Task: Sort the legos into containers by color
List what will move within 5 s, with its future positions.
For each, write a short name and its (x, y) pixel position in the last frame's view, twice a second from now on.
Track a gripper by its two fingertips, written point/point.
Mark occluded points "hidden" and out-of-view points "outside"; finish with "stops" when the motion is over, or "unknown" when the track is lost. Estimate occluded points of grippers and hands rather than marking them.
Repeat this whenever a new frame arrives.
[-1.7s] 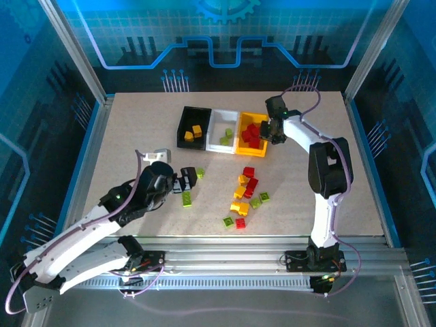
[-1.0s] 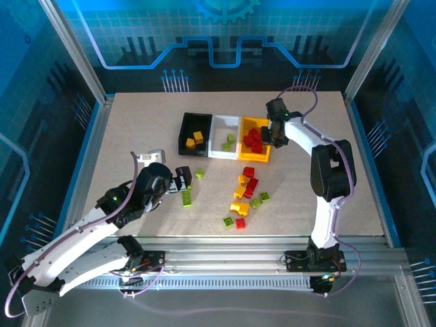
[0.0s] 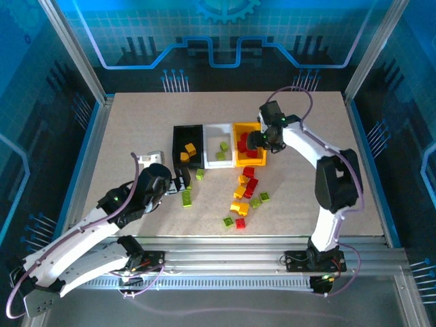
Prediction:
red lego brick: (249, 172) hidden hidden hidden hidden (251, 143) (251, 142) (251, 142) (251, 142) hidden hidden
green lego brick: (264, 197) (264, 197) (264, 197) (264, 197) (264, 197) (264, 197) (265, 197) (268, 198) (272, 198) hidden (217, 149)
robot's left gripper: (158, 176)/(184, 171) (158, 179)/(183, 174) (158, 180)/(183, 175) (158, 181)/(182, 175) (159, 181)/(183, 176) (159, 182)/(184, 176) (158, 185)/(183, 179) (158, 186)/(183, 180) (159, 187)/(183, 181) stops
robot's right gripper: (251, 146)/(268, 146) (240, 171)/(259, 172) (242, 170)/(258, 172) (248, 168)/(256, 169) (249, 137)/(258, 139) (247, 138)/(264, 140) (256, 189)/(273, 189) (259, 197)/(272, 196) (268, 195)/(276, 196) (230, 155)/(237, 154) (215, 145)/(224, 143)

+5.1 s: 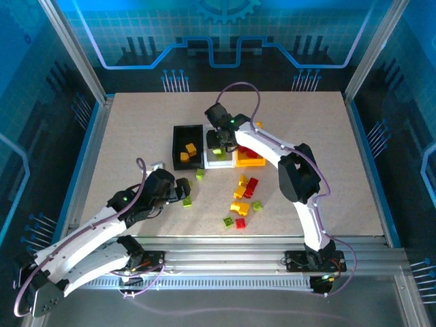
green lego brick: (257, 206) (257, 206) (257, 206) hidden hidden hidden (221, 151) (221, 151) (221, 151) (221, 151) hidden
robot's left gripper: (160, 190)/(184, 184) (159, 191)/(183, 185) (160, 191)/(184, 185) (160, 191)/(184, 185) (160, 192)/(184, 185) (160, 192)/(184, 186) (165, 197)/(188, 192) (178, 205)/(195, 204) (184, 199)/(192, 199) (199, 181)/(206, 181) (217, 148)/(224, 147)
robot's right gripper: (213, 143)/(224, 142) (226, 154)/(243, 153) (257, 203)/(274, 201) (252, 208)/(265, 205) (254, 201)/(261, 200) (219, 149)/(226, 148) (213, 146)/(228, 143) (225, 147)/(240, 145) (230, 149)/(246, 147) (250, 152)/(266, 153) (264, 158)/(280, 160)

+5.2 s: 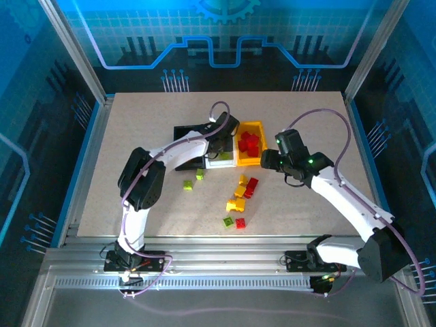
yellow lego brick: (243, 180) (243, 180) (243, 180) hidden hidden hidden hidden (185, 142) stops
red lego brick: (252, 184) (252, 184) (252, 184) (252, 184) (252, 184) (252, 184) (252, 184) (252, 184) (252, 184) (253, 185) (265, 183)
robot's left gripper: (215, 144)/(226, 144) (227, 153)/(245, 156) (233, 172)/(246, 175) (233, 176)/(245, 179) (236, 179)/(242, 180) (208, 161)/(213, 161) (182, 142)/(190, 140) (184, 136)/(205, 129) (181, 171)/(203, 166) (172, 187)/(193, 181) (171, 187)/(193, 180)
robot's right gripper: (266, 158)/(283, 161) (273, 157)/(289, 161) (280, 156)/(297, 161) (282, 157)/(298, 163) (281, 159)/(297, 164) (280, 158)/(296, 164) (278, 160)/(294, 166) (266, 175)/(282, 179) (247, 175)/(263, 178) (250, 181)/(263, 183) (262, 183)/(269, 185)

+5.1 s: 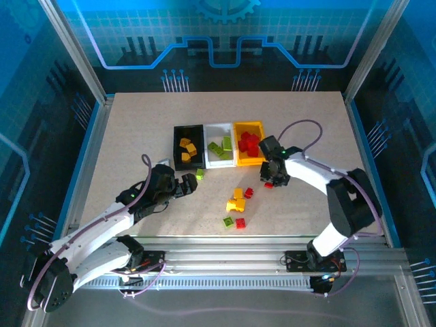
red lego brick: (269, 183) (260, 163) (254, 149) stops
robot's left gripper: (171, 186)/(192, 180) (170, 188)/(192, 181) (170, 189)/(192, 183) (190, 188)/(212, 187) (223, 190)/(242, 195) (229, 188)/(242, 192) (216, 186)/(232, 189) (216, 188)/(230, 191) (216, 185)/(224, 187) (183, 143)/(191, 141) (182, 139)/(196, 136)
robot's right gripper: (267, 178)/(273, 180) (252, 143)/(259, 144) (242, 142)/(256, 142) (248, 143)/(266, 145) (263, 156)/(281, 160) (267, 157)/(284, 161) (267, 155)/(284, 160) (271, 156)/(288, 162) (272, 156)/(289, 162) (271, 156)/(288, 162) (269, 161)/(286, 166)

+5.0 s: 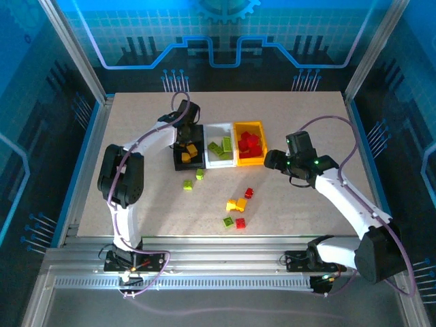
small red lego brick: (249, 193) (249, 193) hidden hidden hidden (250, 150) stops
yellow lego brick: (241, 204) (241, 204) (241, 204) (241, 204) (241, 204) (241, 204) (241, 204) (235, 203) stops
robot's left gripper: (182, 139)/(195, 136) (189, 143)/(213, 139) (178, 181)/(201, 176) (178, 182)/(200, 177) (182, 183)/(204, 178) (185, 187)/(207, 183) (217, 191)/(236, 196) (214, 197)/(230, 202) (204, 197)/(221, 201) (210, 196)/(217, 198) (182, 147)/(190, 145)
robot's right gripper: (269, 160)/(286, 166) (251, 184)/(268, 187) (243, 190)/(255, 191) (253, 190)/(258, 191) (256, 147)/(261, 148) (243, 141)/(257, 142) (253, 144)/(270, 147) (264, 150)/(281, 154) (264, 150)/(280, 154) (265, 149)/(281, 153) (266, 155)/(282, 160)

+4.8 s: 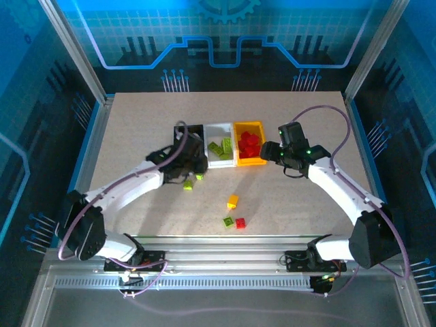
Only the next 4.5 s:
yellow lego brick: (232, 202) (232, 202) (232, 202) (232, 201) (231, 197) (221, 183) (196, 154) stops
robot's left gripper: (195, 164)/(204, 164) (183, 142)/(192, 140) (183, 135)/(206, 129) (174, 172)/(197, 167) (168, 182)/(191, 176) (159, 188)/(182, 181) (157, 194)/(180, 187) (160, 195)/(182, 189) (175, 188)/(192, 186) (180, 185)/(188, 184)
robot's right gripper: (265, 152)/(282, 156) (266, 157)/(282, 162) (243, 182)/(260, 185) (221, 198)/(238, 196) (230, 202)/(241, 199) (211, 168)/(220, 166) (186, 139)/(196, 137) (184, 132)/(200, 128) (209, 143)/(226, 140) (221, 147)/(239, 144)

